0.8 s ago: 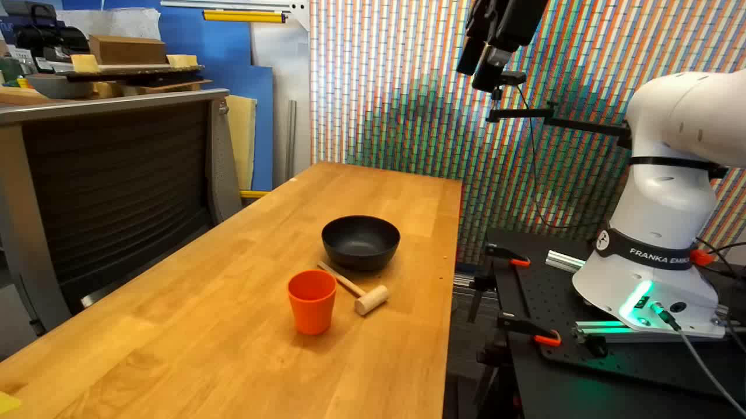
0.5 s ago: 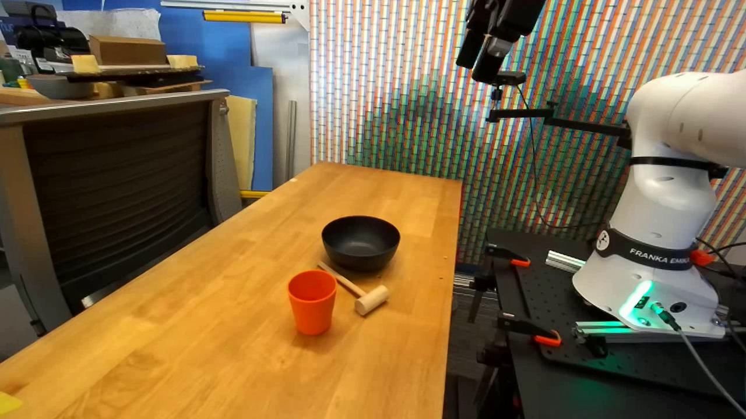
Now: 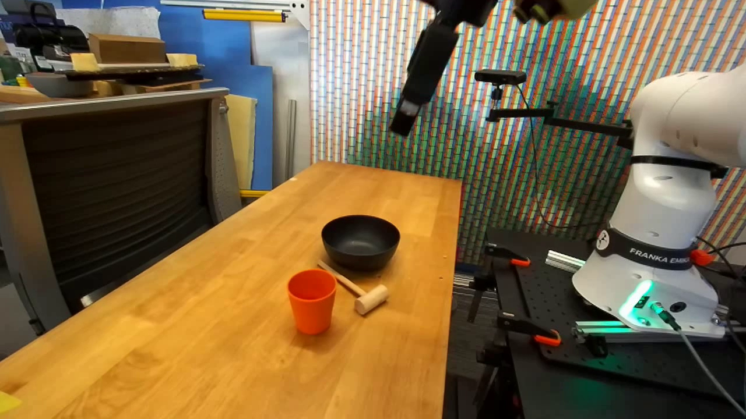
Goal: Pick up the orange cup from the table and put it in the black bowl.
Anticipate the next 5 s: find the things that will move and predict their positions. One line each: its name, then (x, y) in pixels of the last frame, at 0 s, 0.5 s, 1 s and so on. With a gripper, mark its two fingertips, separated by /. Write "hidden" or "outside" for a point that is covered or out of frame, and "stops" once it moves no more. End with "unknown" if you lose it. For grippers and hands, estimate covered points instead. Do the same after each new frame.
orange cup: (312, 301) (312, 301) (312, 301) (314, 301) (321, 310) (316, 255) (336, 205) (355, 199) (354, 223) (353, 246) (353, 245)
gripper: (402, 111)/(397, 133) (351, 174)/(331, 203) (334, 228)/(310, 260) (342, 260)/(321, 287) (337, 289)/(330, 296) (331, 268)/(329, 270) (346, 172)/(343, 173) (375, 214)/(373, 215) (367, 245)/(364, 245) (376, 249)/(356, 256) (374, 212)/(353, 234)

